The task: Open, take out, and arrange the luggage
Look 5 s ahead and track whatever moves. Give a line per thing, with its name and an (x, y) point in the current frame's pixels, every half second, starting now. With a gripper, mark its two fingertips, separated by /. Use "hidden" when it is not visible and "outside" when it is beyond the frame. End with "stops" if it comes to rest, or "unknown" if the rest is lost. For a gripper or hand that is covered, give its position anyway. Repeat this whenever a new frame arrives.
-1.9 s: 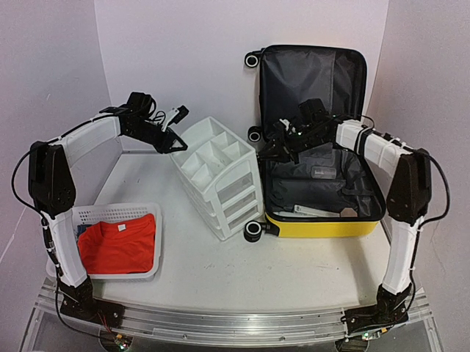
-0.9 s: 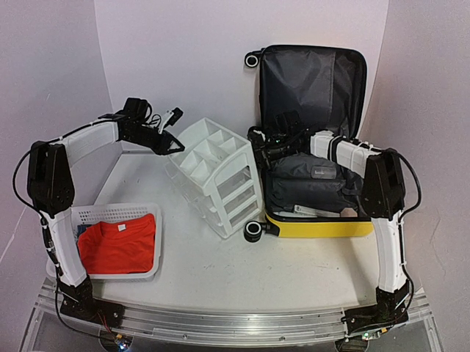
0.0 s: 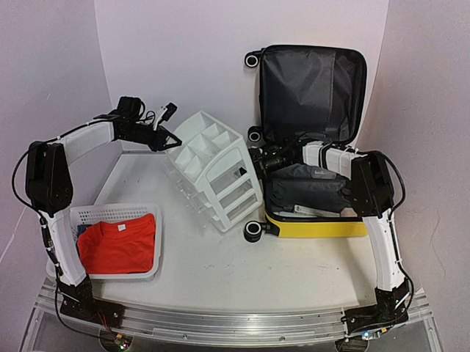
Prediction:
white drawer organizer: (214, 172) (214, 172) (214, 172) (215, 174) (214, 170) (214, 170) (213, 168) (199, 160) (199, 157) (208, 159) (210, 158)
clear top drawer: (206, 173) (190, 191) (189, 191) (189, 193) (189, 190) (190, 190) (195, 185) (187, 167) (195, 162) (209, 163) (211, 163)
clear middle drawer: (212, 188) (210, 190) (209, 191) (207, 195) (202, 196) (200, 197) (202, 193) (192, 181) (197, 176) (209, 177) (211, 177)
clear bottom drawer: (219, 202) (218, 202) (218, 202) (217, 205) (214, 205) (210, 206) (208, 205) (192, 199) (196, 198) (209, 200) (211, 200)
robot's left gripper: (180, 141)/(182, 142) (181, 141)/(182, 142) (181, 141)/(182, 142) (180, 145)/(181, 145) (180, 138)/(181, 139) (180, 138)/(181, 139) (175, 142)/(176, 142) (160, 146)/(162, 146) (160, 141)/(162, 140) (172, 148)/(175, 148) (164, 142)/(182, 139)
robot's right gripper: (236, 176)/(236, 176) (253, 168)/(253, 168) (247, 174)/(247, 174) (244, 185)/(244, 185) (252, 185)/(252, 185) (242, 192)/(242, 192) (268, 173)/(272, 177) (288, 175)/(294, 182) (295, 182)/(301, 188) (301, 189)/(309, 195) (305, 195)/(314, 200)

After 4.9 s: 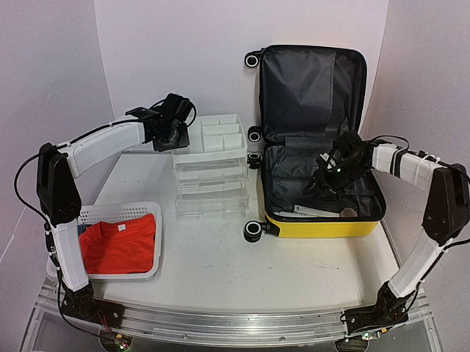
clear top drawer: (211, 163) (211, 163) (211, 163) (211, 164) (211, 166) (211, 170) (213, 175) stops
robot's left gripper: (167, 143)/(180, 141) (147, 133)/(174, 131) (144, 159)/(168, 160) (159, 162)/(181, 157) (174, 175)/(194, 171) (177, 177)/(197, 173) (177, 183)/(196, 178) (145, 166)/(170, 165) (129, 163)/(157, 164) (127, 166)/(156, 157) (131, 154)/(160, 147)
robot's right gripper: (304, 194)/(313, 199) (294, 188)/(311, 196) (244, 157)/(269, 165) (233, 166)/(254, 171) (230, 165)/(249, 170) (231, 166)/(248, 173) (234, 168)/(250, 176) (270, 164)/(294, 169) (318, 198)/(344, 191) (325, 172)/(350, 181) (321, 166)/(328, 181)

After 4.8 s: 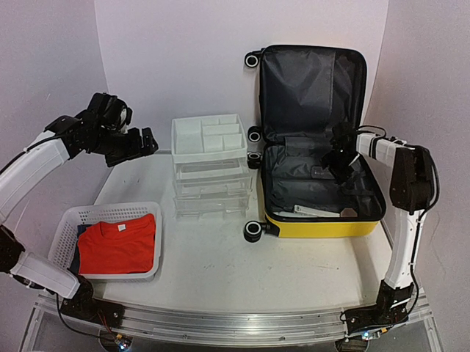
clear top drawer: (212, 175) (212, 175) (212, 175) (212, 175) (212, 175) (212, 175) (212, 175) (212, 175) (212, 175) (212, 173) (211, 165)
small clear bottle: (323, 172) (322, 171) (321, 171) (319, 157) (283, 133) (236, 147) (223, 164) (220, 172) (217, 176) (217, 175) (216, 170)
robot's left gripper: (129, 156)/(157, 148) (133, 156)/(162, 151) (127, 153)/(156, 148) (124, 151)/(154, 145) (130, 149)/(156, 136) (136, 152)/(161, 137) (136, 152)/(160, 137) (133, 154)/(157, 138) (157, 148)/(176, 133) (169, 150)/(183, 139) (170, 151)/(184, 141)
robot's right gripper: (325, 169)/(336, 183) (322, 165)/(326, 179) (322, 166)/(323, 176) (321, 150)/(326, 162) (274, 139)/(284, 140) (231, 150)/(237, 140) (226, 174)/(230, 162) (224, 176)/(232, 153) (229, 172)/(238, 158) (225, 201)/(226, 198) (220, 183)/(223, 179)

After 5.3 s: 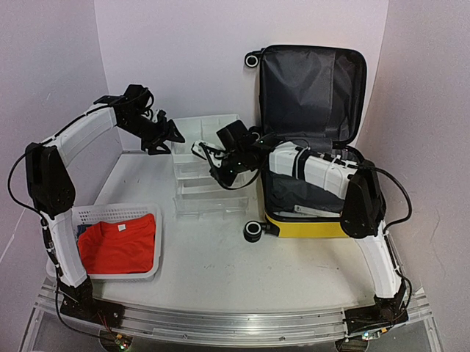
long white box: (316, 212) (316, 212) (316, 212) (316, 212) (316, 212) (316, 212) (316, 212) (316, 211) (316, 210) (316, 207) (310, 194)
robot's left gripper: (171, 152)/(184, 142) (169, 152)/(184, 142) (154, 152)/(173, 141) (151, 151)/(171, 140) (152, 151)/(171, 139) (152, 151)/(171, 139) (153, 152)/(172, 139) (149, 159)/(169, 146) (143, 154)/(163, 141) (146, 159)/(166, 146) (147, 159)/(167, 146)
robot's right gripper: (214, 175)/(218, 168) (212, 184)/(221, 173) (268, 184)/(285, 164) (301, 207)/(314, 193) (304, 222)/(311, 207) (307, 218)/(310, 208) (306, 206)/(311, 196) (302, 214)/(306, 200) (302, 214)/(304, 206) (302, 203)/(304, 198) (301, 189)/(303, 184)

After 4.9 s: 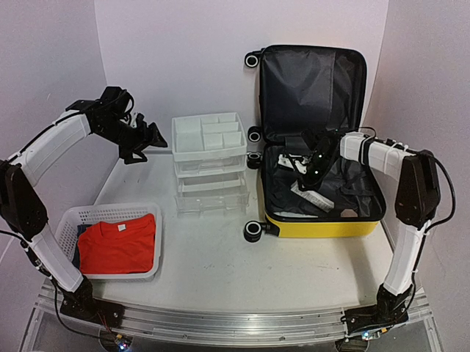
long white box: (312, 196) (293, 181) (270, 183) (247, 185) (223, 188) (221, 189) stops
robot's left gripper: (147, 159)/(167, 146) (148, 160)/(167, 146) (149, 160)/(169, 147) (149, 159)/(169, 147) (145, 157)/(165, 145) (144, 154)/(164, 143) (152, 150)/(171, 137) (156, 136)/(176, 125) (147, 145)/(169, 133) (144, 146)/(166, 134) (145, 130)/(168, 121)
robot's right gripper: (301, 190)/(303, 185) (285, 172)/(287, 168) (231, 151)/(233, 146) (215, 173)/(217, 168) (208, 191)/(208, 177) (211, 192)/(214, 163) (269, 178)/(282, 157) (317, 194)/(333, 185) (320, 210)/(334, 204) (303, 213)/(311, 209) (294, 227)/(299, 220)

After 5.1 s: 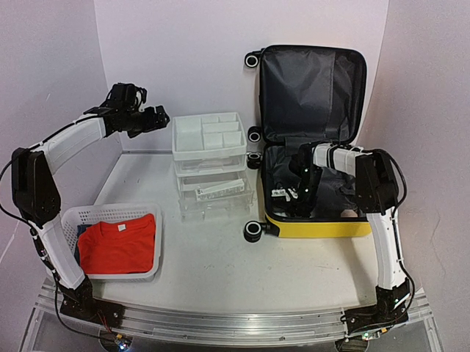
white drawer organizer: (210, 156) (210, 156) (210, 156) (210, 156) (210, 156) (210, 156) (210, 156) (210, 154) (209, 149) (211, 140) (211, 140)
clear top drawer: (210, 154) (210, 154) (210, 154) (210, 154) (210, 154) (210, 154) (210, 154) (210, 152) (209, 146) (210, 138) (210, 138)
clear middle drawer: (215, 190) (215, 190) (215, 190) (215, 190) (215, 190) (215, 190) (215, 190) (213, 186) (208, 175) (208, 164) (208, 164)
clear bottom drawer: (215, 202) (215, 202) (215, 202) (215, 202) (215, 202) (215, 202) (215, 202) (213, 198) (208, 188) (208, 177) (208, 177)
small clear bottle: (214, 163) (214, 163) (214, 163) hidden hidden (214, 163) (214, 163) (214, 161) (212, 154) (213, 146) (213, 146)
long white box: (220, 190) (220, 190) (220, 190) (220, 190) (220, 190) (220, 190) (220, 190) (218, 186) (215, 173) (216, 163) (216, 163)
white bottle: (296, 216) (295, 205) (297, 177) (254, 178) (222, 184) (222, 190) (221, 194) (219, 194) (213, 186) (214, 177) (214, 177)
robot's left gripper: (146, 127)/(168, 120) (139, 117)/(161, 107) (133, 136)/(153, 123) (141, 154)/(160, 144) (146, 172)/(162, 161) (146, 174)/(161, 162) (145, 173)/(160, 161) (146, 176)/(161, 164) (141, 172)/(156, 161) (138, 178)/(153, 167) (159, 128)/(176, 121)
robot's right gripper: (296, 230)/(301, 222) (296, 211)/(299, 205) (296, 184)/(300, 177) (250, 175)/(249, 164) (226, 192)/(224, 181) (227, 197)/(224, 179) (219, 200)/(224, 175) (217, 227)/(222, 216) (206, 216)/(210, 201) (205, 198)/(211, 180) (213, 214)/(222, 196)

